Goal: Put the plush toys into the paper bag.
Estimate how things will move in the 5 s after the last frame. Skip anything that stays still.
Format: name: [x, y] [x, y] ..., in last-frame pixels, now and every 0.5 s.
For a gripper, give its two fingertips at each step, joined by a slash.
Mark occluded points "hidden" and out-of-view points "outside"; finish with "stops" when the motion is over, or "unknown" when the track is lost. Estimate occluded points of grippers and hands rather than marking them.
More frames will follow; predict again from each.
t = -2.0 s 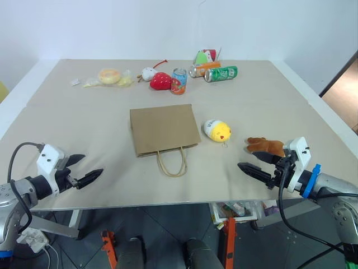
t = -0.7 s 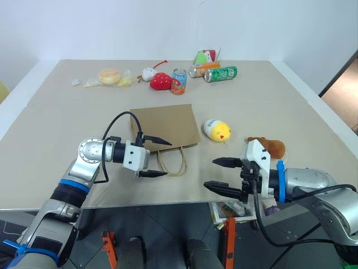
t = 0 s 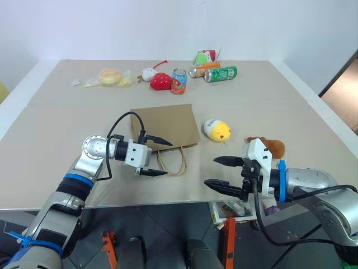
brown paper bag: [164, 131] [166, 131] [168, 131] [171, 131] [173, 131] [171, 128] [169, 128] [171, 131] [170, 131] [169, 132] [166, 131]
left gripper: [173, 145]/[168, 173] [175, 151]/[173, 159] [179, 138]/[178, 144] [183, 126]/[183, 130] [186, 115]/[187, 117] [185, 104]/[186, 106] [182, 99]/[183, 100] [180, 91]/[181, 93] [180, 88]/[181, 90] [180, 85]/[182, 87] [180, 85]/[181, 87]
right gripper: [213, 160]/[204, 182] [214, 158]/[203, 181] [206, 151]/[199, 166] [197, 143]/[194, 150] [191, 134]/[190, 137] [187, 127]/[186, 129] [180, 136]/[178, 138] [176, 138]/[175, 141] [177, 137]/[173, 143] [180, 134]/[173, 144] [183, 129]/[173, 141]

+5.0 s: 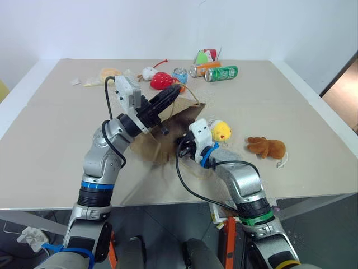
brown plush animal: [267, 147] [267, 147] [267, 147] [267, 147] [271, 146] [236, 141] [197, 138] [184, 140] [172, 142] [162, 142] [163, 142]
left gripper: [180, 85]/[181, 87] [176, 93]/[177, 95] [178, 105]/[180, 108] [181, 104]/[182, 106] [181, 102]/[182, 104] [180, 100]/[181, 102] [180, 98]/[181, 100] stops
right gripper: [183, 129]/[173, 141] [208, 124]/[192, 137] [271, 125]/[249, 143] [274, 136]/[256, 152] [269, 142]/[263, 149] [234, 137]/[230, 143] [197, 134]/[195, 141] [199, 133]/[195, 145] [201, 132]/[194, 149] [210, 132]/[201, 151] [216, 127]/[207, 141]

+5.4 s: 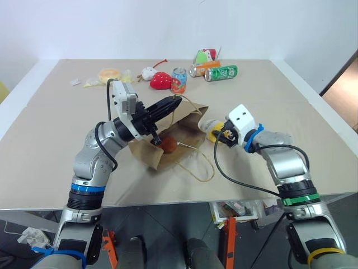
brown plush animal: [163, 143] [164, 143] [164, 143] [163, 142] [162, 141] [157, 138] stops
yellow and white plush chick: [216, 131] [214, 130] [209, 128] [197, 131] [186, 130] [174, 129] [177, 131] stops
right gripper: [220, 123]/[211, 132] [218, 125]/[212, 133] [214, 123]/[209, 129] [202, 125]/[198, 132] [191, 124]/[188, 130] [180, 124]/[173, 135] [212, 118]/[201, 141] [230, 136]/[222, 160] [222, 156]/[222, 182] [213, 151]/[211, 177] [206, 156]/[205, 164]

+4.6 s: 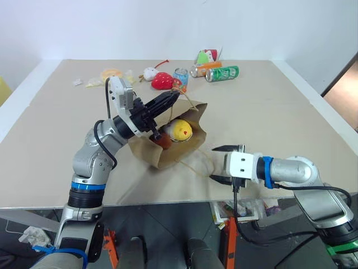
brown paper bag: [168, 134] [168, 131] [167, 127] [169, 125] [174, 130] [171, 129] [169, 130] stops
yellow and white plush chick: [178, 130] [177, 128] [179, 124] [184, 120] [187, 120] [187, 124] [184, 125] stops
left gripper: [179, 91]/[180, 93] [178, 90]/[180, 92] [172, 75]/[173, 77] [153, 70]/[155, 72] [156, 82]/[159, 85] [136, 67]/[139, 69] [150, 68]/[154, 69] [129, 107]/[137, 110] [119, 139]/[126, 155] [132, 131]/[143, 149] [145, 133]/[154, 153]
right gripper: [211, 150]/[209, 176] [204, 157]/[204, 161] [204, 133]/[202, 137] [204, 95]/[202, 99] [201, 85]/[200, 91] [201, 82]/[191, 118] [216, 78]/[206, 112] [239, 98]/[228, 127] [214, 140]/[212, 143] [193, 150]/[191, 153] [179, 135]/[178, 138]

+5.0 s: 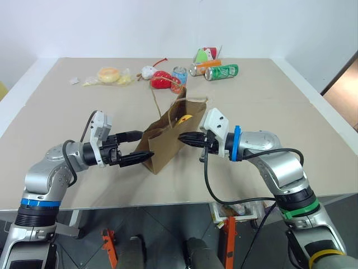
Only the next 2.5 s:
brown paper bag: [169, 132] [170, 132] [173, 133] [178, 136] [186, 141] [182, 136]
left gripper: [145, 133]/[154, 153] [148, 132]/[161, 152] [156, 137]/[159, 140] [154, 126]/[156, 128] [153, 136]/[156, 138] [149, 131]/[151, 133]
right gripper: [179, 135]/[178, 138] [173, 128]/[172, 131] [176, 129]/[175, 132] [212, 130]/[211, 133] [235, 138]/[234, 142] [232, 141]/[231, 143]

